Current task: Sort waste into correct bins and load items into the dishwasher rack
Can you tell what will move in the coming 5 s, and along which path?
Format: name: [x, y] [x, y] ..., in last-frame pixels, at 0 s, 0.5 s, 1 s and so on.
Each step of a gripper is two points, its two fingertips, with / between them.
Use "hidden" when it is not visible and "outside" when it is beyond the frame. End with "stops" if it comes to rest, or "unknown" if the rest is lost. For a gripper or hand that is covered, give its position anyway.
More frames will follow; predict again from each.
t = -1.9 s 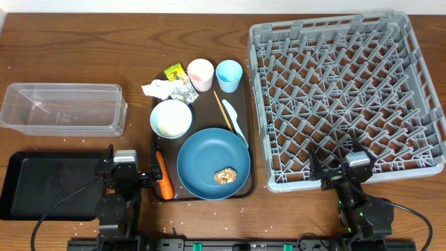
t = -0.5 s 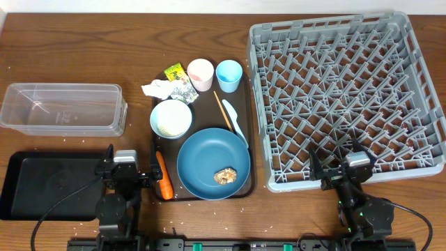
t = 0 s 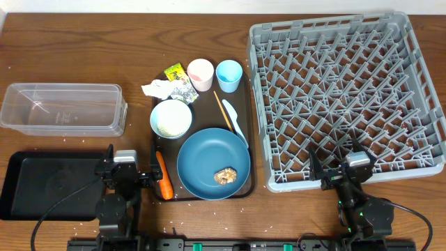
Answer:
robot's left gripper: [115, 145]/[153, 144] [115, 145]/[153, 144] [115, 145]/[153, 144] [115, 145]/[153, 144] [116, 144]/[154, 144] [126, 135]/[164, 140] [133, 115]/[169, 113] [154, 116]/[184, 107] [142, 78]/[177, 72] [167, 73]/[198, 74] [178, 71]/[199, 72]
robot's right gripper: [312, 147]/[349, 139] [312, 147]/[349, 139] [312, 147]/[349, 139] [312, 147]/[350, 139] [317, 139]/[355, 132] [307, 73]/[343, 69] [305, 84]/[340, 85] [315, 82]/[352, 87] [302, 57]/[335, 61] [296, 63]/[328, 67] [297, 68]/[330, 72]

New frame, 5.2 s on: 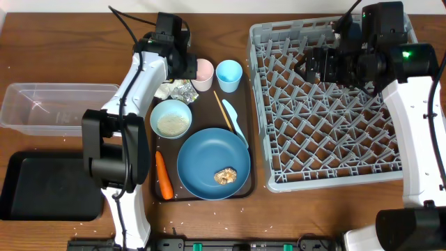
pink cup: [201, 75] [199, 76] [197, 75] [219, 64] [230, 63] [233, 65] [237, 60] [293, 63] [376, 87] [398, 115] [390, 120]
robot's left gripper: [182, 70]/[195, 70] [185, 75]/[193, 76] [186, 73]/[187, 73] [211, 61]/[211, 61] [227, 62]/[227, 62] [230, 64]/[230, 64] [230, 63]/[231, 63] [225, 62]/[233, 61] stops
robot's right gripper: [297, 68]/[330, 72] [297, 68]/[330, 72] [298, 68]/[331, 72] [284, 62]/[310, 57] [264, 83]/[265, 57] [244, 88]/[242, 61] [239, 77]/[242, 60] [295, 65]/[311, 56] [395, 106]/[414, 116] [396, 112]/[411, 124] [381, 109]/[408, 132]

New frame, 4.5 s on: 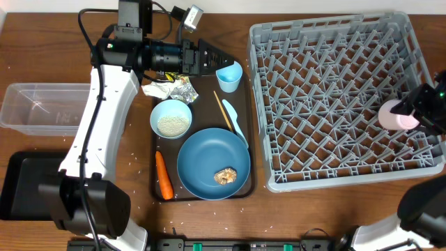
pink cup: [398, 115] [390, 120] [382, 124] [382, 124] [382, 124] [382, 124] [382, 124] [382, 124] hidden hidden hidden
light blue cup: [229, 75] [229, 75] [229, 75] [229, 75] [226, 75] [220, 73] [224, 56] [232, 60] [236, 61] [239, 63] [277, 65]
robot's left gripper: [224, 62]/[233, 61] [224, 62]/[233, 61] [192, 66]/[220, 69] [197, 65]/[216, 69] [207, 71]/[218, 73] [212, 77]/[213, 77] [218, 53]/[218, 53] [239, 64]/[239, 64] stops
robot's right gripper: [396, 112]/[411, 124] [381, 109]/[408, 132] [363, 63]/[395, 73] [333, 64]/[362, 68] [333, 68]/[362, 73] [333, 68]/[365, 74] [307, 85]/[331, 75] [260, 89]/[270, 59] [245, 84]/[259, 55] [239, 85]/[250, 54] [240, 82]/[247, 60]

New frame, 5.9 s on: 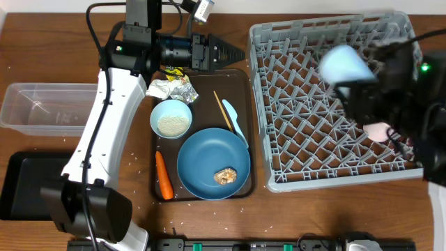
light blue cup: [346, 70] [359, 113] [355, 129] [347, 136] [343, 138] stops
orange carrot: [164, 176] [164, 176] [164, 176] [164, 176] [164, 176] [164, 176] [164, 176] [164, 176] [162, 176] [158, 175] [105, 162]
robot's left gripper: [236, 55]/[244, 55] [236, 54]/[244, 55] [236, 54]/[244, 55] [235, 54]/[243, 55] [181, 93]/[203, 90] [156, 117]/[175, 115] [144, 154]/[160, 150] [150, 180]/[169, 173] [160, 181]/[169, 177] [158, 176]/[162, 174] [103, 161]/[106, 158]
robot's right gripper: [340, 88]/[366, 86] [357, 121]/[379, 129] [349, 128]/[371, 135] [340, 116]/[371, 127] [325, 80]/[355, 81] [300, 75]/[325, 75] [294, 78]/[320, 76] [296, 77]/[324, 76] stops

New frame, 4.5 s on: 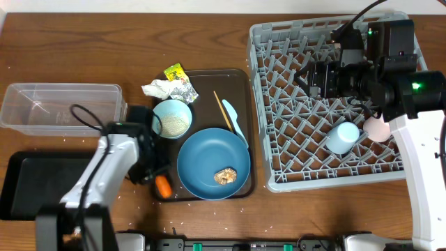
orange carrot: [158, 175] [105, 162] [76, 178] [67, 186] [58, 195] [52, 200] stops
robot's left gripper: [158, 176]/[162, 174] [103, 161]/[106, 158] [75, 179]/[76, 174] [73, 182]/[83, 156] [90, 129]/[107, 115] [157, 101]/[176, 104] [182, 118]/[192, 120] [182, 120]/[191, 122] [180, 115]/[191, 117] stops

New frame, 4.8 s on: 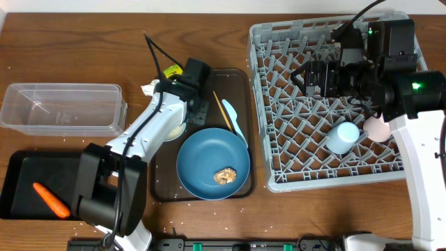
dark blue plate: [213, 164] [213, 164] [213, 164] [213, 164] [213, 164] [212, 163] [207, 163] [204, 162] [202, 163] stops
brown food scrap: [225, 176] [225, 176] [225, 176] [225, 176] [225, 176] [224, 174] [221, 171] [219, 171] [217, 172] [214, 175] [214, 174]
robot's left gripper: [184, 112]/[196, 115] [184, 110]/[197, 113] [193, 126]/[205, 130] [241, 152]/[253, 158] [243, 159]/[255, 162] [240, 154]/[249, 154] [232, 144]/[241, 144] [239, 155]/[245, 155] [237, 156]/[238, 156] [236, 160]/[237, 160] [238, 165]/[238, 165]
robot's right gripper: [293, 76]/[327, 75] [293, 78]/[327, 77] [294, 78]/[328, 77] [298, 79]/[333, 78] [298, 82]/[334, 81] [298, 85]/[334, 84] stops

